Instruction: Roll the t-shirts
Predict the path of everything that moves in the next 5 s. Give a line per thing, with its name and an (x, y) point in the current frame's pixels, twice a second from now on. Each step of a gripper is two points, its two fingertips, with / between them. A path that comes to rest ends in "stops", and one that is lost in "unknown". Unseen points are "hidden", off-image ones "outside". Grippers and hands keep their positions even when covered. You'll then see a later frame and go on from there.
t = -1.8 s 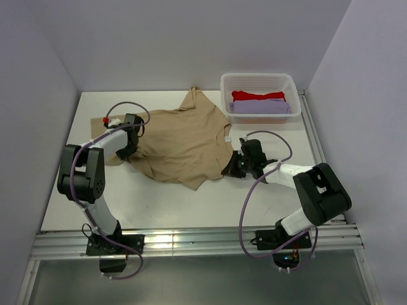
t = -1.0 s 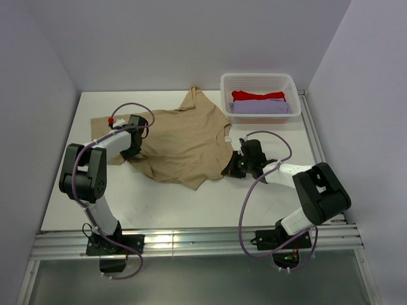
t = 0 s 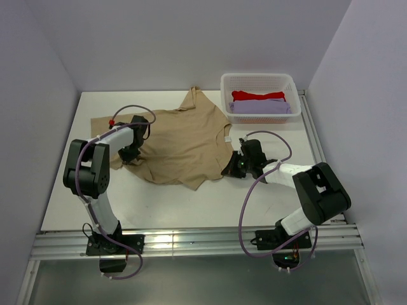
tan t-shirt: (176, 141) (172, 144) (170, 146) (168, 147) (168, 147) (168, 147) (168, 147) (168, 147) (168, 148) (166, 149) (165, 151)
robot's left gripper: (124, 163)/(124, 163) (121, 178)/(121, 178) (114, 185)/(117, 184) (111, 181)/(120, 173) (123, 194)/(137, 176) (116, 196)/(123, 175) (122, 210)/(122, 195) (125, 211)/(124, 199) (121, 205)/(120, 200) (105, 194)/(105, 194) (94, 192)/(94, 192)
robot's right gripper: (222, 173)/(222, 173) (221, 174)/(221, 174) (221, 173)/(221, 173) (220, 174)/(220, 174) (221, 173)/(221, 173) (220, 173)/(220, 173) (220, 173)/(220, 173) (220, 173)/(220, 173) (220, 173)/(220, 173) (220, 173)/(220, 173) (230, 170)/(230, 170)

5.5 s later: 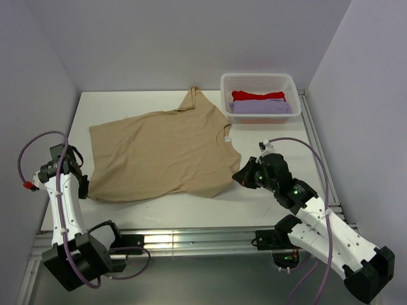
tan t-shirt: (165, 152) (164, 153) (163, 152) (163, 152) (163, 151) (164, 153) (166, 153) (168, 152) (172, 150) stops
robot's left gripper: (84, 196)/(84, 196) (87, 201)/(87, 201) (89, 200)/(89, 200) (89, 202)/(89, 202) (85, 200)/(85, 200) (88, 200)/(88, 200) (102, 192)/(102, 192) (104, 182)/(104, 182) (106, 157)/(106, 157) (108, 152)/(108, 152) (96, 169)/(96, 169)
robot's right gripper: (233, 176)/(233, 176) (236, 176)/(236, 176) (235, 163)/(235, 163) (229, 154)/(229, 154) (224, 146)/(224, 146) (220, 167)/(220, 167) (218, 165)/(218, 165) (218, 166)/(218, 166) (207, 175)/(207, 175) (210, 171)/(210, 171) (214, 158)/(214, 158)

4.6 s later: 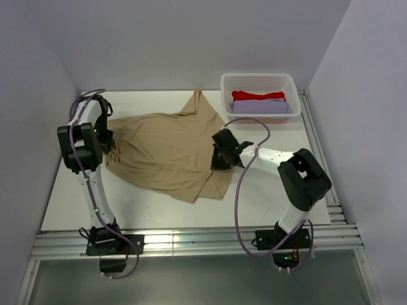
tan t-shirt: (173, 149) (170, 149) (167, 149) (164, 149) (165, 150) (165, 151) (165, 154) (165, 156) (165, 156) (166, 154) (164, 148)
robot's left gripper: (107, 153)/(107, 153) (95, 172)/(95, 172) (85, 183)/(85, 183) (77, 176)/(77, 176) (73, 171)/(73, 171) (82, 176)/(82, 176) (63, 172)/(75, 160) (82, 148)/(92, 137) (92, 144)/(103, 132) (103, 151)/(113, 141) (104, 135)/(104, 135)
robot's right gripper: (212, 168)/(212, 168) (212, 159)/(212, 159) (208, 168)/(208, 168) (210, 165)/(210, 165) (212, 171)/(212, 171) (207, 174)/(207, 174) (212, 204)/(222, 202) (206, 146)/(217, 146) (210, 148)/(220, 148) (209, 147)/(216, 148) (209, 140)/(209, 140)

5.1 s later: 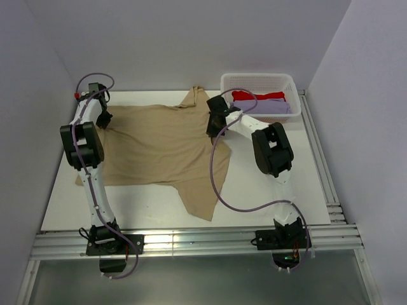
tan t-shirt: (163, 146) (162, 137) stops
rolled lavender t-shirt: (261, 107) (265, 105) (269, 107) stops
robot's left gripper: (105, 129)/(105, 129) (106, 121)/(107, 120) (94, 116)/(105, 106) (85, 130)/(97, 116) (84, 158)/(98, 139) (83, 166)/(95, 147) (83, 175)/(92, 156) (86, 184)/(89, 168) (78, 179)/(80, 166) (77, 175)/(80, 163) (80, 177)/(83, 167)
robot's right gripper: (211, 136)/(211, 136) (208, 125)/(210, 125) (208, 122)/(220, 125) (206, 141)/(217, 141) (207, 197)/(217, 193) (205, 212)/(214, 207) (203, 208)/(207, 206) (205, 206)/(205, 206) (204, 205)/(204, 205) stops

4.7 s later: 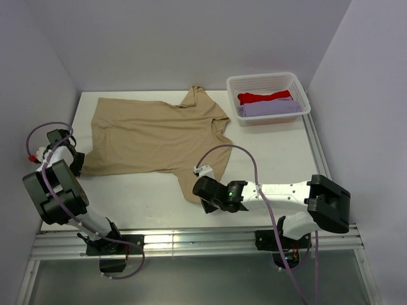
tan t-shirt: (163, 138) (163, 137) (162, 136) (161, 134) (161, 133) (161, 130) (161, 128) stops
robot's left gripper: (78, 174)/(81, 164) (81, 173)/(82, 170) (82, 172)/(82, 172) (85, 171)/(85, 171) (78, 159)/(78, 159) (77, 156)/(77, 156) (74, 148)/(74, 148) (75, 145)/(75, 145) (77, 142)/(77, 142) (80, 138)/(80, 138) (81, 136)/(81, 136)
robot's right gripper: (205, 205)/(205, 205) (206, 195)/(206, 195) (215, 175)/(215, 175) (212, 163)/(212, 163) (210, 149)/(210, 149) (212, 135)/(212, 135) (213, 132)/(213, 132) (214, 130)/(214, 130) (214, 124)/(214, 124) (215, 120)/(215, 120) (214, 117)/(214, 117)

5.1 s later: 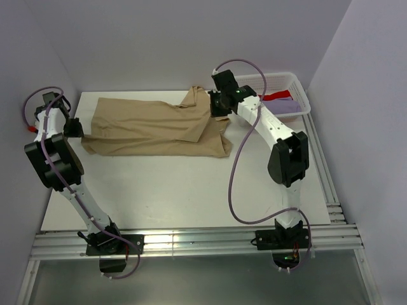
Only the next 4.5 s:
tan t-shirt: (161, 126) (161, 126) (161, 126) (161, 126) (161, 126) (161, 126) (161, 126) (161, 126) (161, 126) (169, 128)
robot's left gripper: (82, 136)/(82, 136) (84, 137)/(84, 137) (84, 136)/(84, 136) (85, 136)/(85, 136) (83, 135)/(83, 135) (84, 139)/(84, 125) (97, 144)/(102, 124) (103, 149)/(108, 130) (101, 148)/(106, 128) (104, 155)/(111, 136)
robot's right gripper: (213, 116)/(213, 116) (211, 113)/(211, 113) (214, 114)/(214, 114) (217, 118)/(217, 118) (218, 116)/(218, 116) (211, 106)/(221, 107) (223, 147)/(232, 151) (219, 147)/(228, 154) (220, 145)/(226, 152) (234, 154)/(234, 154)

